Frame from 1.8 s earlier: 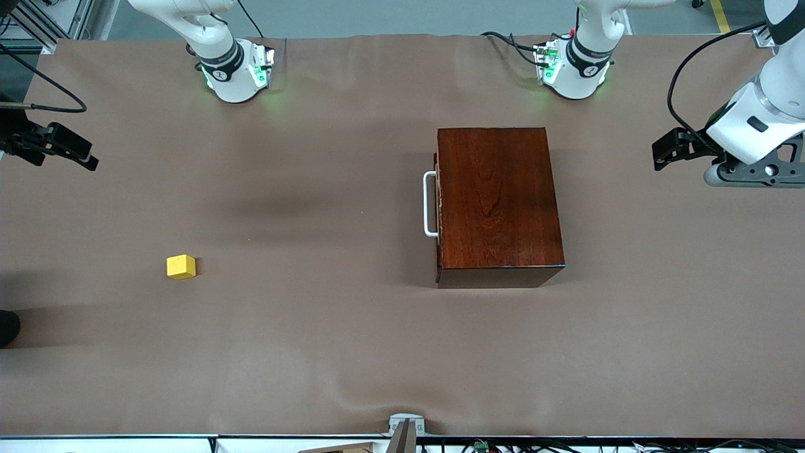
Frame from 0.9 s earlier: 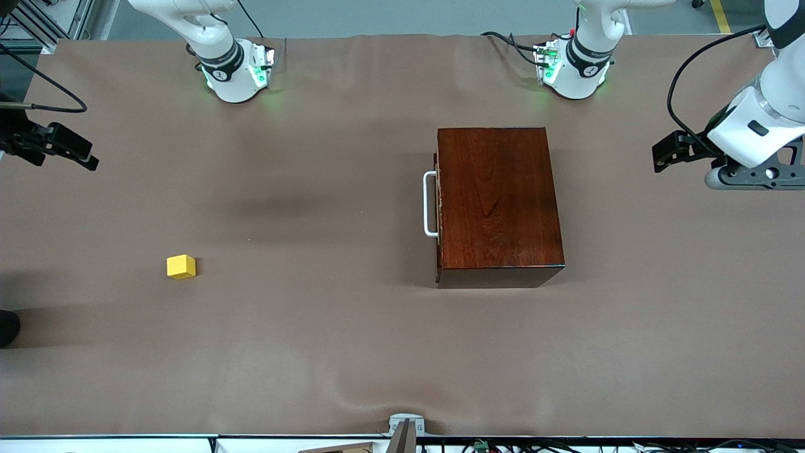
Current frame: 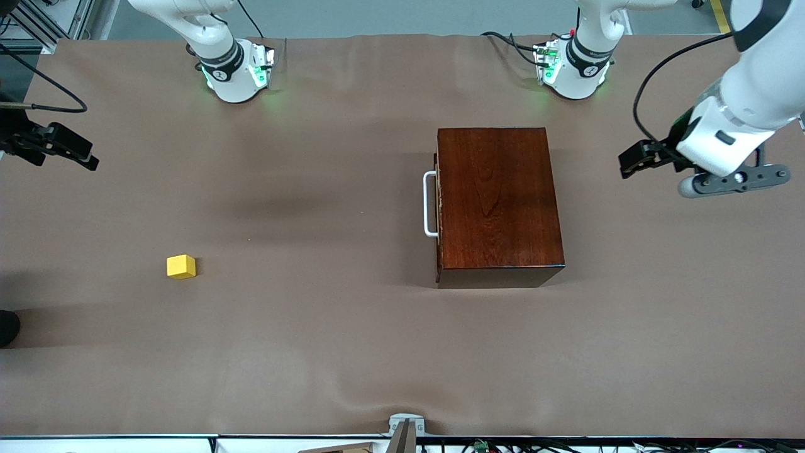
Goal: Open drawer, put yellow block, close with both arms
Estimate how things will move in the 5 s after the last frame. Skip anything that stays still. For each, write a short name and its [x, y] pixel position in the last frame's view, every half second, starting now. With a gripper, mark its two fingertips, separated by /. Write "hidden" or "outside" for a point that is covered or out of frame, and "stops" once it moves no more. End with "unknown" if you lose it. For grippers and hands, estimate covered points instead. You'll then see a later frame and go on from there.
robot's left gripper: [624, 174]/[673, 168] [590, 181]/[637, 171] [561, 186]/[607, 172] [528, 189]/[571, 173] [495, 194]/[538, 177] [456, 199]/[497, 181] [402, 203]/[442, 188] [381, 193]/[419, 182] [383, 196]/[419, 188] [388, 197]/[424, 190] [394, 199]/[429, 192]

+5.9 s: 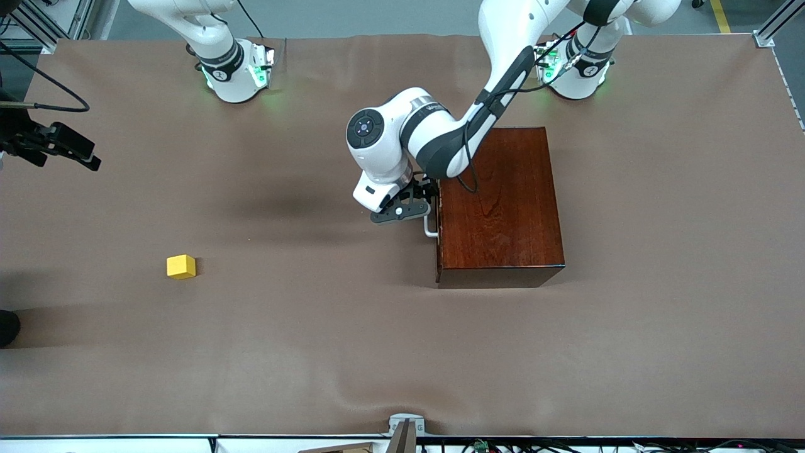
wooden drawer with white handle: [483, 206] [480, 206] [477, 206] [472, 206] [470, 206] [468, 206] [466, 206] [458, 206] [446, 206] stops
robot's left gripper: [393, 207]/[427, 200] [391, 208]/[425, 201] [384, 210]/[418, 203] [377, 212]/[411, 204] [375, 214]/[410, 206] [375, 214]/[409, 206] [372, 213]/[407, 209] [362, 215]/[397, 212] [345, 214]/[381, 211] [338, 210]/[374, 207] [330, 212]/[367, 208]

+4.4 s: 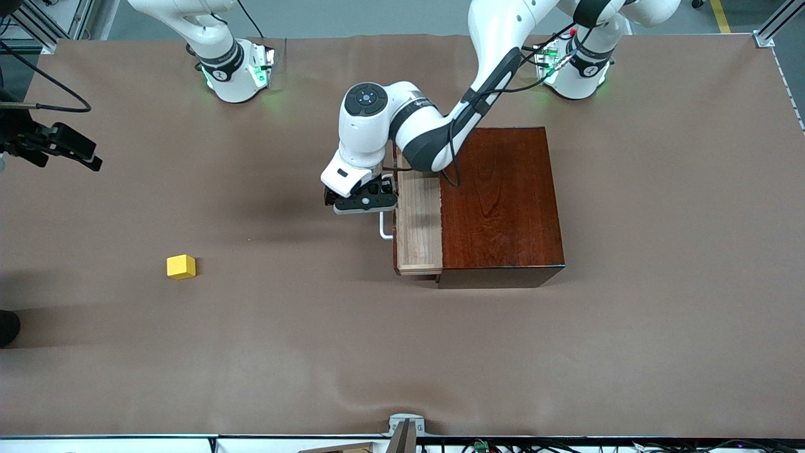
yellow block: [181, 267] [181, 267] [181, 267] [181, 267] [181, 267] [181, 267] [180, 267] [170, 267] [139, 247] [172, 216] [296, 203]
robot's left gripper: [338, 210]/[374, 207] [331, 211]/[368, 208] [342, 219]/[383, 210] [431, 245]/[467, 223] [524, 249]/[560, 223] [586, 239]/[626, 218] [632, 204]/[678, 194] [647, 176]/[699, 181] [672, 167]/[728, 173] [670, 174]/[724, 179] [670, 174]/[725, 179]
robot's right gripper: [48, 163]/[97, 166] [48, 163]/[97, 166] [47, 163]/[97, 166] [25, 175]/[76, 172] [91, 246]/[132, 241] [141, 269]/[176, 263] [156, 273]/[189, 267] [164, 273]/[184, 270] [116, 254]/[139, 250] [145, 220]/[172, 218] [298, 202]/[323, 203]

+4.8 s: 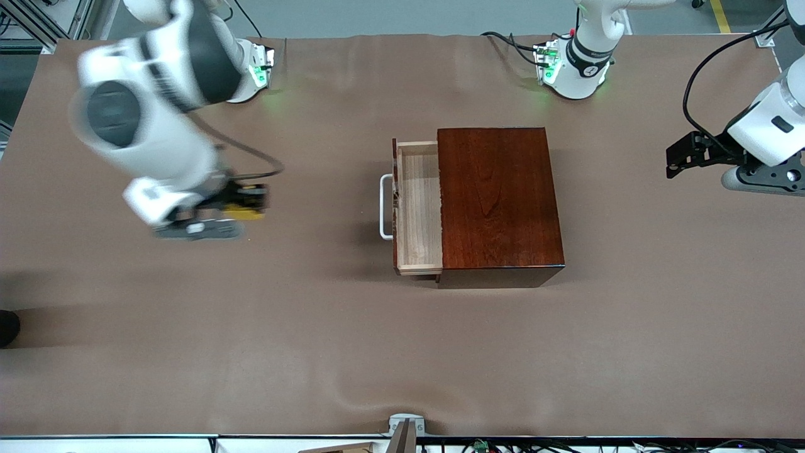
yellow block: [245, 206] [364, 199] [404, 210] [411, 221] [414, 226] [416, 230] stops
robot's right gripper: [235, 208]/[261, 208] [357, 201]/[381, 203] [391, 217]/[414, 219] [399, 227]/[421, 228] [401, 229]/[423, 230] [403, 227]/[428, 229] [397, 219]/[435, 222] [367, 194]/[409, 198] [236, 173]/[285, 182] [106, 177]/[157, 183] [45, 184]/[97, 186]

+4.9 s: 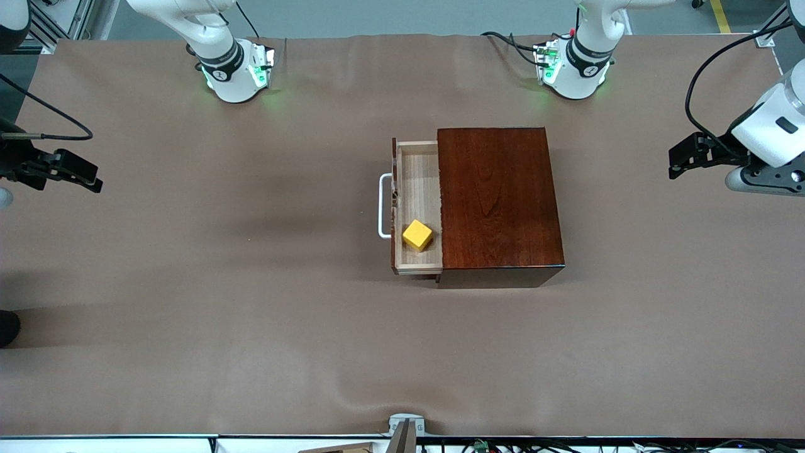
robot's left gripper: [673, 175]/[728, 180] [673, 176]/[728, 180] [672, 176]/[727, 181] [672, 176]/[727, 181] [666, 177]/[720, 182] [552, 186]/[600, 184] [467, 175]/[511, 168] [396, 185]/[433, 171] [356, 184]/[386, 164] [364, 195]/[380, 165] [382, 211]/[385, 177]
robot's right gripper: [46, 185]/[98, 187] [27, 180]/[80, 181] [31, 180]/[84, 181] stops

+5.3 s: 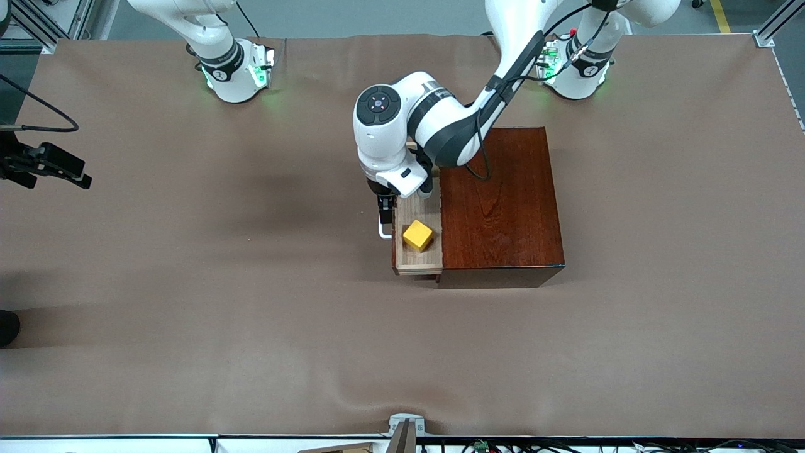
wooden drawer with white handle: [440, 206] [441, 206] [443, 206] [461, 206] [481, 206] stops
robot's left gripper: [386, 219]/[385, 185] [386, 223]/[385, 190] [389, 223]/[389, 190] [408, 221]/[408, 188] [432, 222]/[432, 188] [433, 222]/[434, 189] [429, 225]/[430, 191] [469, 246]/[468, 207] [543, 269]/[541, 225] [597, 264]/[601, 220] [639, 247]/[652, 205]

